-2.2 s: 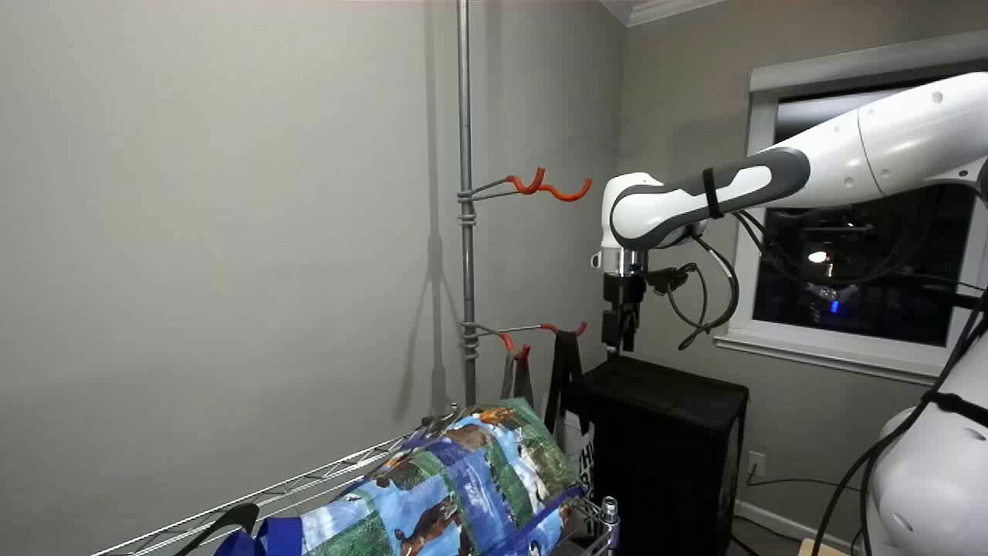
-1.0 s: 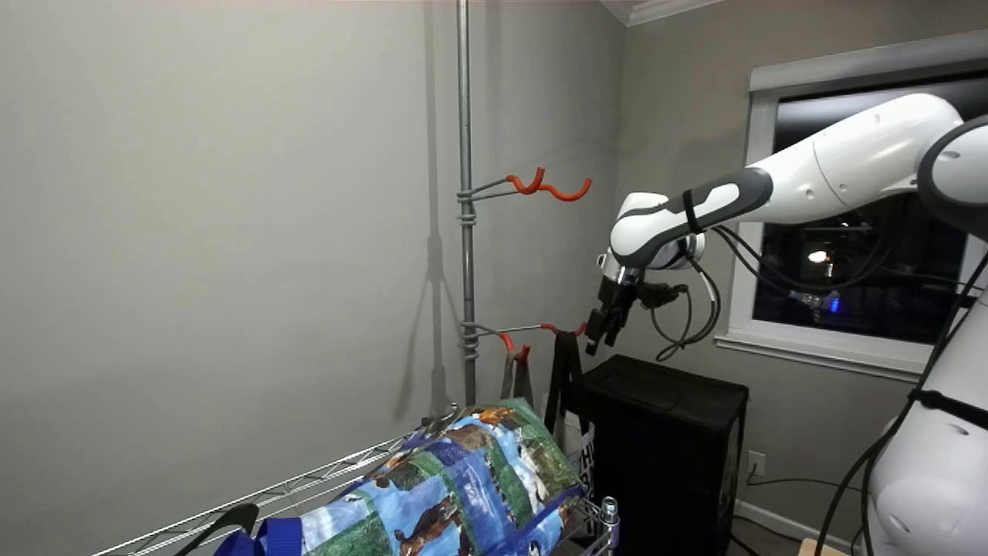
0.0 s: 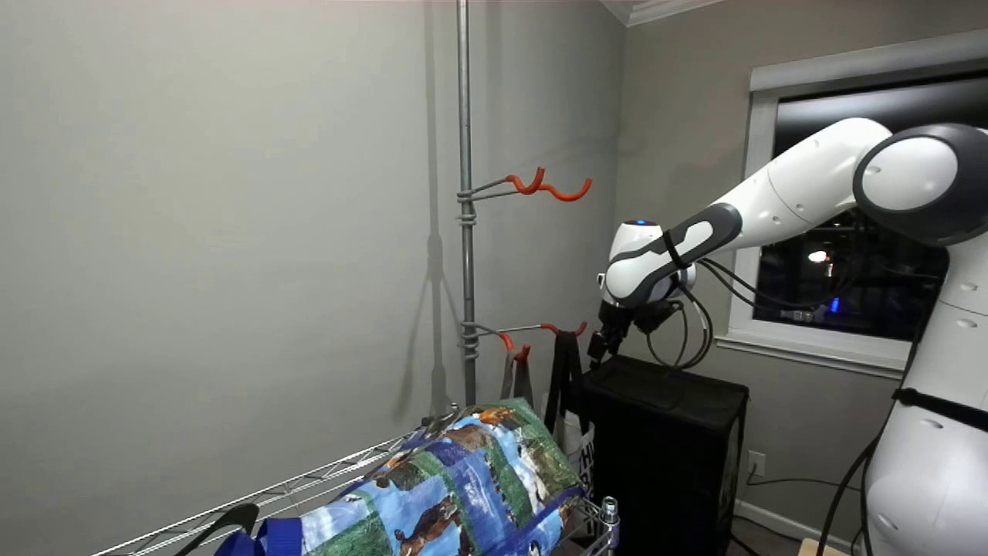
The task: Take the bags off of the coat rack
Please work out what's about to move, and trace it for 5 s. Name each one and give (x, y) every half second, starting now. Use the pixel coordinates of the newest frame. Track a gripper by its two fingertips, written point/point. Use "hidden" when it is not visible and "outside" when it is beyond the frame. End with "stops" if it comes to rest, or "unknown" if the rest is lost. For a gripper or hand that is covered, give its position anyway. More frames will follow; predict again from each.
gripper: (612, 355)/(594, 369) (628, 357)/(609, 372) (631, 364)/(612, 379) (621, 365)/(602, 380) (610, 359)/(590, 373) (595, 353)/(571, 363) (587, 345)/(560, 350) (578, 347)/(550, 349) (583, 341)/(554, 341) (577, 345)/(562, 347) (572, 349)/(570, 349)

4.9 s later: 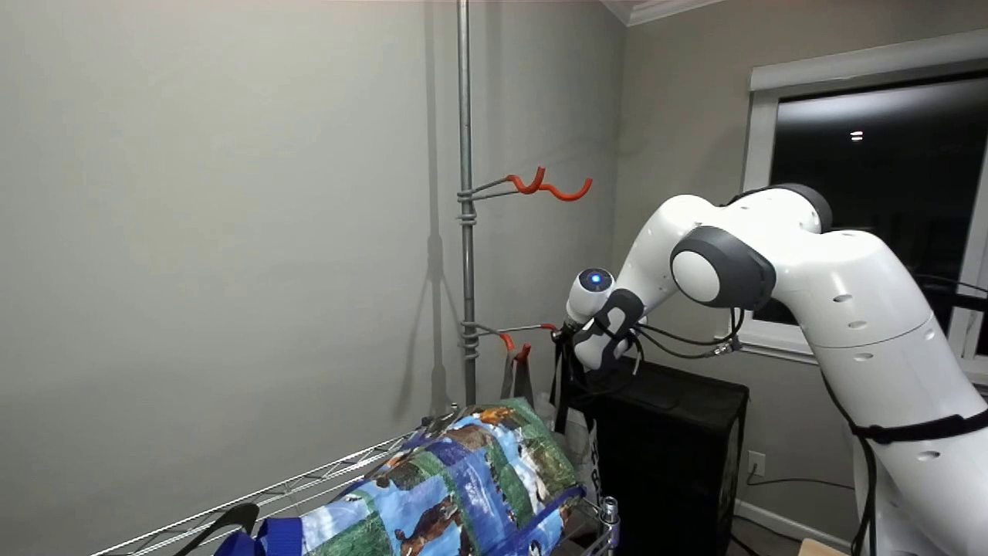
white tote bag with black straps: (570, 449) (575, 442) (583, 433) (589, 424) (602, 412) (620, 409) (614, 384) (636, 383) (633, 384) (610, 362) (623, 366)
gripper: (572, 347)/(567, 348) (578, 347)/(577, 347) (586, 334)/(585, 334) (591, 315)/(590, 316) (606, 299)/(604, 300) (615, 289)/(614, 290) (614, 265)/(613, 265) (634, 235)/(633, 236) (626, 226)/(626, 226) (615, 203)/(614, 203) (614, 184)/(614, 185)

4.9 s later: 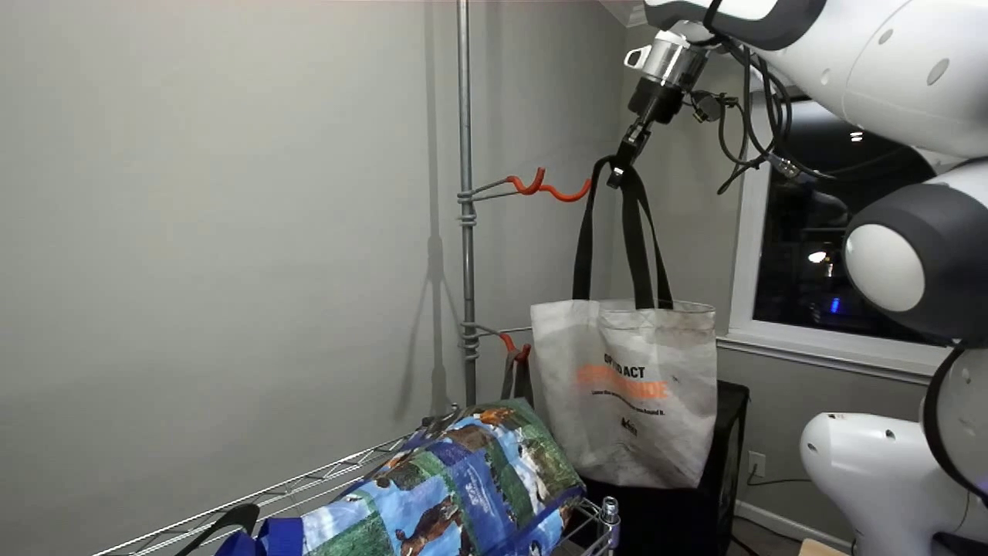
white tote bag with black straps: (625, 369) (612, 346) (577, 371) (558, 395) (548, 389) (538, 409) (534, 440) (528, 447) (513, 454) (497, 460) (481, 467)
blue animal-print bag: (440, 502) (440, 502) (440, 502) (439, 502) (429, 507) (419, 509) (404, 514) (396, 514) (371, 521) (344, 528) (324, 536)
gripper: (614, 187)/(613, 187) (610, 161)/(610, 161) (547, 187)/(547, 187) (503, 216)/(503, 216) (479, 202)/(479, 202) (434, 243)/(434, 242) (411, 326)/(410, 325) (370, 328)/(370, 328) (312, 299)/(311, 298) (260, 336)/(259, 336) (202, 320)/(200, 320)

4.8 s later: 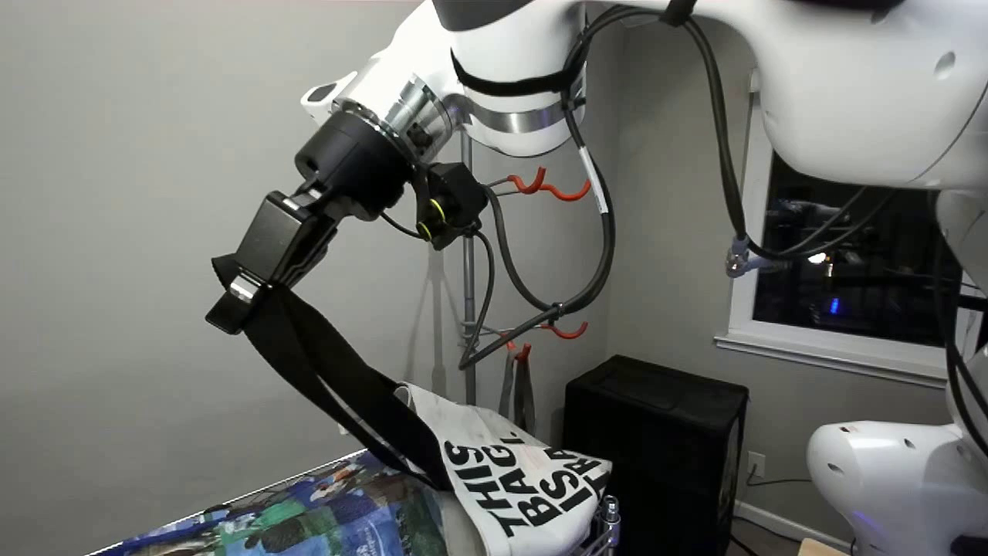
white tote bag with black straps: (486, 466) (474, 469) (459, 490) (455, 500) stops
gripper: (225, 330)/(223, 330) (200, 324)/(187, 324) (270, 317)/(244, 318) (370, 302)/(355, 314) (430, 271)/(415, 286) (499, 271)/(483, 284) (562, 284)/(547, 294) (591, 313)/(579, 327) (598, 323)/(589, 337) stops

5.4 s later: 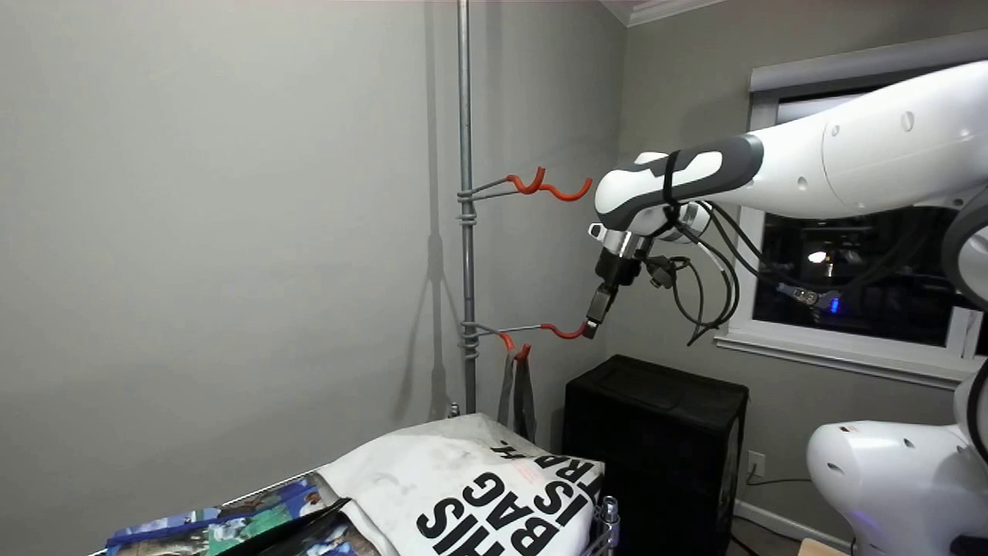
gripper: (598, 323)/(589, 337) (606, 326)/(602, 341) (594, 343)/(600, 361) (552, 358)/(556, 376) (542, 357)/(544, 373) (528, 357)/(533, 371) (530, 363)/(537, 373) (531, 358)/(541, 370) (520, 359)/(532, 372) (505, 371)/(517, 383) (499, 375)/(506, 382)

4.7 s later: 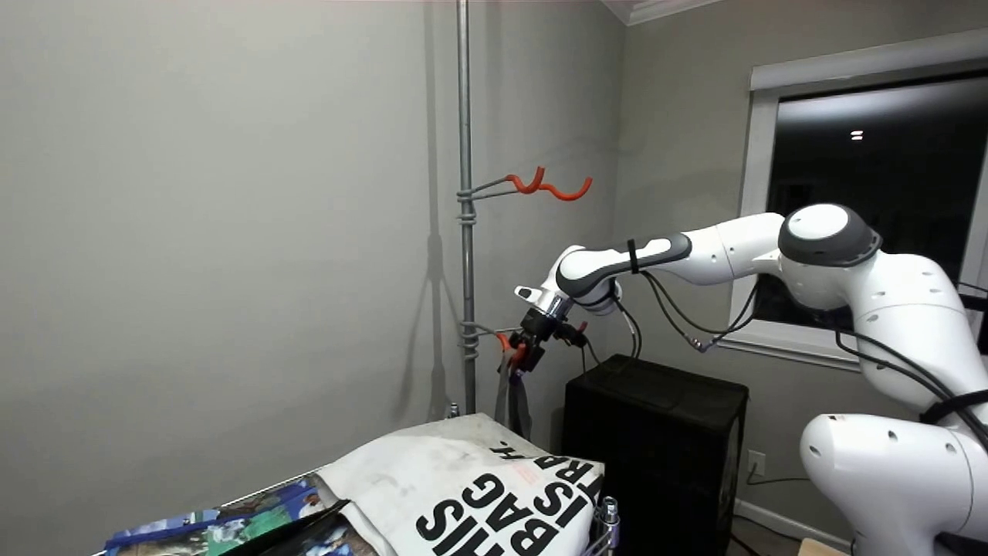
gray tote bag with blue print: (514, 469) (511, 469) (514, 465) (531, 453) (548, 442) (554, 440) (560, 439) (571, 441) (592, 437) (589, 423) (579, 407)
gripper: (501, 374)/(510, 384) (499, 374)/(502, 378) (507, 362)/(508, 363) (533, 352)/(533, 353) (537, 339)/(538, 340) (544, 316)/(545, 317) (553, 314)/(554, 315) (573, 316)/(574, 317) (594, 290)/(595, 292) (588, 256)/(588, 257) (550, 229)/(550, 230)

